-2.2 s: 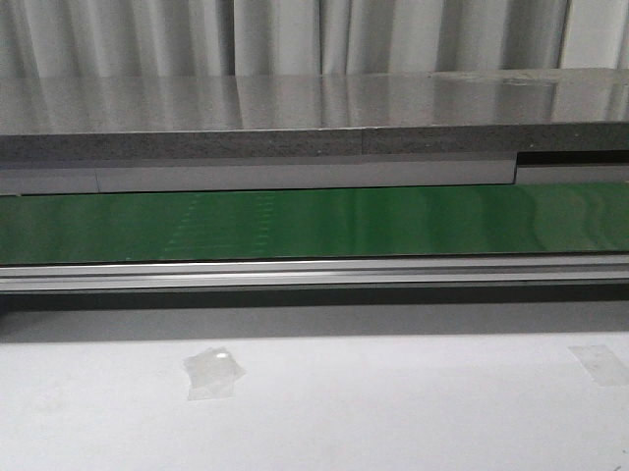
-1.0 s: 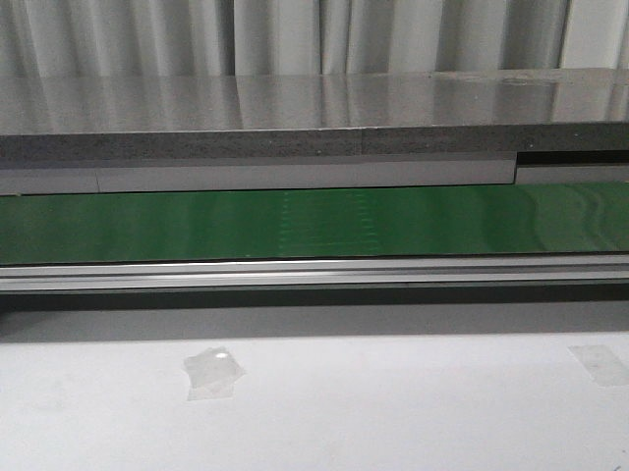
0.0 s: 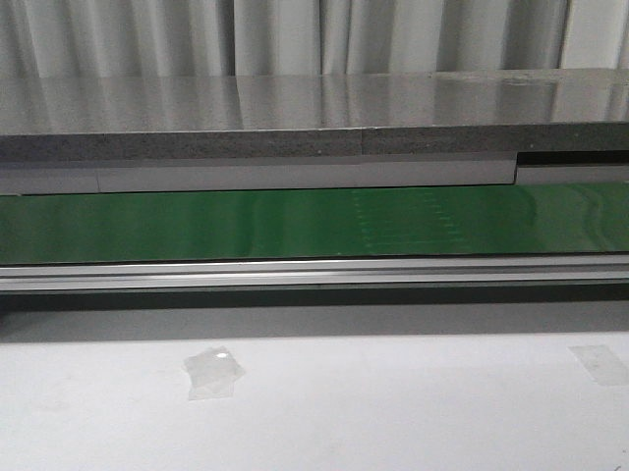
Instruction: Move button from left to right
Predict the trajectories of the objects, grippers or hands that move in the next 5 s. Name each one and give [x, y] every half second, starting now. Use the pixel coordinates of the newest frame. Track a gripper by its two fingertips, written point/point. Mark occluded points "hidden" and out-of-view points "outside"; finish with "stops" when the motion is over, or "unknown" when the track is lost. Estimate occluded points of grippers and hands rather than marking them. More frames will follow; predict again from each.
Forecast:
black push button with yellow cap: hidden hidden hidden [6, 204] [26, 207] [70, 208] [118, 208] [164, 208] [209, 207] [255, 206] [302, 205]

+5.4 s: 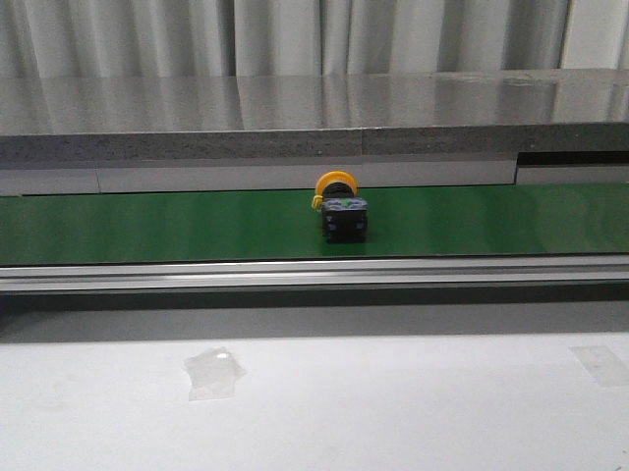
black push button with yellow cap: [341, 204] [388, 203] [436, 202] [483, 201] [525, 201] [542, 201] hidden hidden hidden hidden hidden
robot's right gripper: outside outside [620, 99]/outside [548, 159]/[615, 162] [526, 187]/[590, 188] [537, 225]/[574, 224] [624, 125]/outside outside outside outside outside

